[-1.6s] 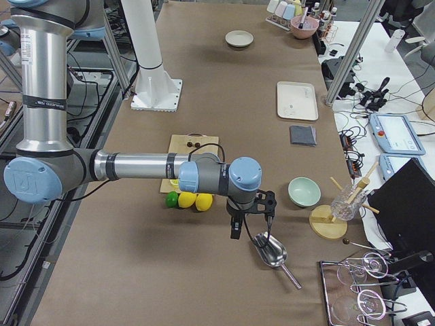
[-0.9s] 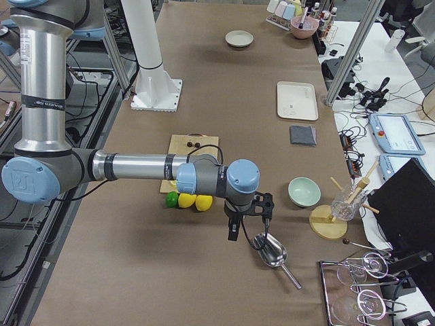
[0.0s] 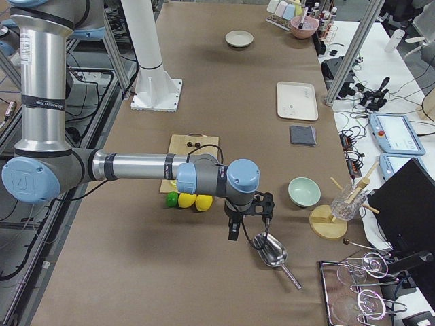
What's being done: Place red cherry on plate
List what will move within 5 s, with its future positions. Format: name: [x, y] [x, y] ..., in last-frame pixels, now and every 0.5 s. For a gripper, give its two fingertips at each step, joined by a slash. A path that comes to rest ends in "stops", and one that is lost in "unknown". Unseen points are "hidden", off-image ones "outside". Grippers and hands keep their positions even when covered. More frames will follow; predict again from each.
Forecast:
cream round plate: [239, 39] [239, 39] [239, 39] [239, 39] [239, 39] [239, 39] [239, 39] [239, 39] [242, 36] [246, 33] [248, 35]
robot's left gripper: outside outside outside outside outside outside/[252, 5] [248, 17]/[246, 22] [242, 30]/[239, 35] [240, 34]/[239, 36] [241, 33]/[240, 33] [251, 25]/[251, 25]

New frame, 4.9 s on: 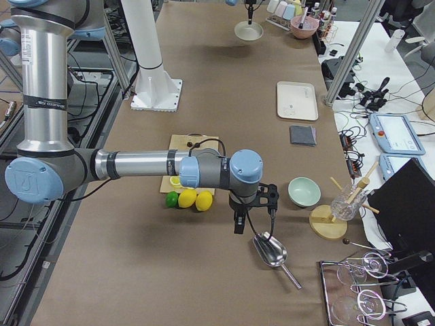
cream round plate: [249, 31] [247, 50] [245, 70] [241, 88] [235, 92] [233, 94] stops
robot's left gripper: [248, 26]/[248, 26] [260, 30]/[260, 30] [253, 60]/[253, 60] [237, 81]/[237, 81] [230, 86]/[230, 86] [230, 86]/[230, 86] [231, 85]/[231, 86] [242, 71]/[243, 75] [257, 54]/[257, 59] [261, 50]/[259, 56] [261, 50]/[259, 55]
robot's right gripper: [240, 205]/[238, 230] [239, 206]/[238, 230] [238, 207]/[237, 231] [240, 203]/[238, 227] [245, 164]/[241, 184] [239, 142]/[234, 161] [235, 133]/[229, 150] [225, 125]/[219, 141] [209, 122]/[204, 136] [196, 129]/[192, 142] [194, 136]/[190, 148]

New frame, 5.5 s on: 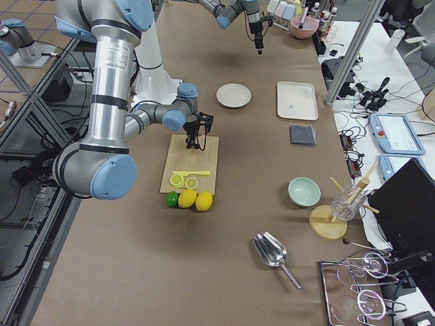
pair of dark red cherries: [193, 145] [200, 134] [208, 123] [218, 111] [229, 99] [232, 96] stops
robot's left gripper: [261, 50]/[259, 56] [261, 50]/[259, 56] [261, 48]/[260, 54] [264, 36]/[261, 43] [264, 22]/[260, 30] [262, 20]/[258, 27] [259, 17]/[256, 25] [256, 6]/[253, 13] [251, 0]/[248, 6] outside/[247, 3] outside/[247, 2]
robot's right gripper: [194, 146]/[193, 147] [197, 138]/[197, 138] [210, 119]/[210, 119] [226, 99]/[226, 99] [233, 94]/[233, 94] [233, 94]/[233, 95] [238, 83]/[236, 92] [254, 94]/[253, 106] [267, 139]/[268, 156] [253, 184]/[255, 206] [247, 204]/[248, 228]

